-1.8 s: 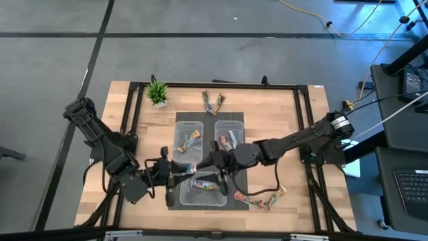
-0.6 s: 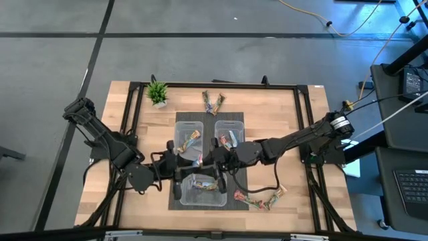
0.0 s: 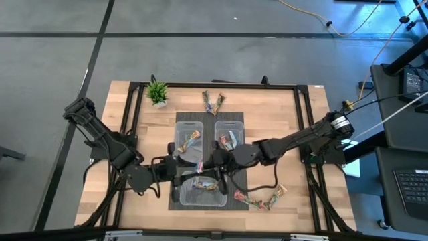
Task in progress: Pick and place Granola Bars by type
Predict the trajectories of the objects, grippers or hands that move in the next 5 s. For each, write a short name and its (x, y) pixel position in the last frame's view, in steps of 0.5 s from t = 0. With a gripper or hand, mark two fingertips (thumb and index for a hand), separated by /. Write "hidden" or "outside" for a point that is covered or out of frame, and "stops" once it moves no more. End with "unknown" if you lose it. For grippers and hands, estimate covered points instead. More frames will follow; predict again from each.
pink granola bar: (199, 169) hidden hidden hidden hidden hidden (227, 145) stops
red granola bar: (249, 199) (249, 199) (249, 199) (249, 199) (249, 199) (249, 199) (249, 199) (249, 199) (249, 200) (245, 187) (235, 161)
robot's left gripper: (199, 166)/(200, 173) (193, 153)/(195, 159) stops
robot's right gripper: (196, 174)/(196, 170) (211, 161)/(212, 158) (228, 141)/(230, 139) (228, 146)/(231, 143) (227, 160)/(229, 154) (245, 200)/(246, 192) (247, 204)/(249, 195) (248, 205)/(250, 195) (249, 202)/(250, 198) (247, 194)/(248, 191) (233, 152)/(235, 150)

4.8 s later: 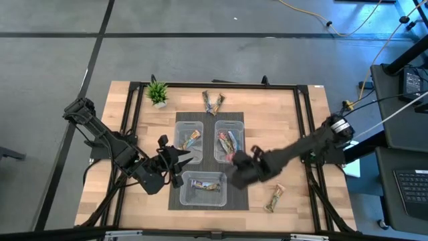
red granola bar: (237, 164) (232, 157) (227, 151) (224, 146) stops
robot's right gripper: (237, 167)/(239, 165) (228, 144)/(230, 143) (231, 146)/(233, 144) (228, 147)/(234, 143) (242, 169)/(248, 163) (273, 198)/(283, 196) (276, 200)/(286, 199) (268, 198)/(277, 198) (258, 199)/(267, 196) (258, 199)/(264, 196) (259, 198)/(263, 197)

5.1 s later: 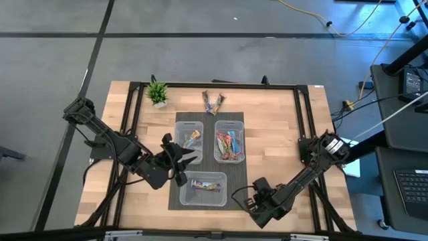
tan granola bar: hidden (242, 173) (230, 168) (224, 170) (223, 169) (223, 169) (224, 169) (224, 170) (224, 172) (220, 170) (214, 166)
robot's left gripper: (195, 151)/(197, 157) (196, 151)/(198, 156) (214, 169)/(214, 175) (220, 169)/(219, 176) (222, 163)/(222, 170) (222, 164)/(221, 171) (222, 164)/(221, 175) (222, 165)/(220, 178) (219, 163)/(218, 176) (220, 163)/(218, 176) (222, 161)/(221, 168)
robot's right gripper: (258, 197)/(262, 195) (244, 183)/(247, 180) (227, 173)/(229, 168) (221, 175)/(223, 169) (218, 171)/(220, 166) (218, 171)/(219, 166) (218, 171)/(219, 166) (218, 174)/(219, 169) (220, 176)/(221, 170) (213, 172)/(214, 167) (213, 172)/(214, 166)

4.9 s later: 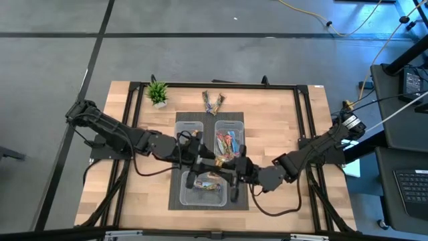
tan granola bar: (217, 167) (206, 160) (195, 153) (187, 146) (190, 144) (193, 142) stops
robot's left gripper: (221, 160)/(220, 168) (221, 164)/(220, 169) (207, 145)/(208, 150) (196, 131)/(199, 133) (196, 130)/(199, 133) (195, 131)/(198, 134) (195, 125)/(201, 130) (204, 103)/(211, 106) (207, 100)/(213, 101) (204, 103)/(210, 103) (199, 103)/(205, 103)
robot's right gripper: (213, 171)/(214, 166) (213, 176)/(215, 168) (229, 162)/(234, 153) (229, 135)/(236, 128) (232, 117)/(238, 111) (231, 112)/(237, 106) (230, 114)/(236, 107) (237, 116)/(242, 109) (239, 111)/(245, 104) stops

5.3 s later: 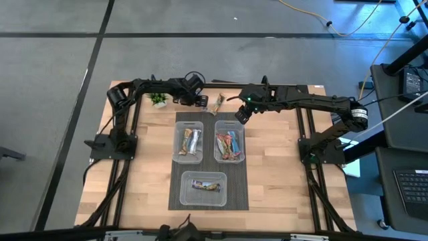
hand on the left: outside outside (170, 236)/(172, 224) (173, 237)/(175, 225) (177, 238)/(180, 226) (178, 238)/(183, 226) (178, 239)/(184, 226) (176, 240)/(182, 226) outside outside outside
robot's left gripper: (193, 104)/(199, 105) (192, 99)/(198, 101) (198, 90)/(198, 97) (201, 93)/(200, 100) (205, 99)/(204, 106) (203, 103)/(201, 109) (204, 100)/(202, 105) (202, 101)/(201, 103) (202, 95)/(202, 98) (211, 131)/(211, 133) (207, 170)/(207, 173)

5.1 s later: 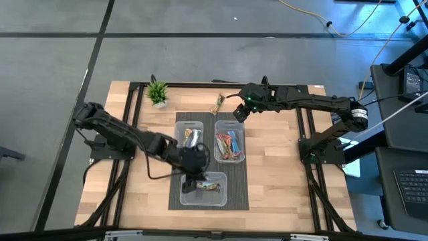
robot's left gripper: (205, 176)/(205, 179) (201, 191)/(202, 194) (202, 188)/(203, 191) (203, 186)/(204, 191) (210, 153)/(212, 158) (201, 115)/(204, 120) (196, 106)/(200, 111) (187, 91)/(191, 95) (184, 93)/(189, 97) stops
robot's right gripper: (238, 108)/(245, 103) (238, 108)/(245, 103) (240, 109)/(246, 103) (240, 109)/(246, 103) (240, 109)/(247, 104) (244, 105)/(249, 97) (236, 94)/(239, 85) (224, 90)/(227, 83) (216, 95)/(220, 89) (217, 99)/(221, 94) (225, 104)/(229, 98)

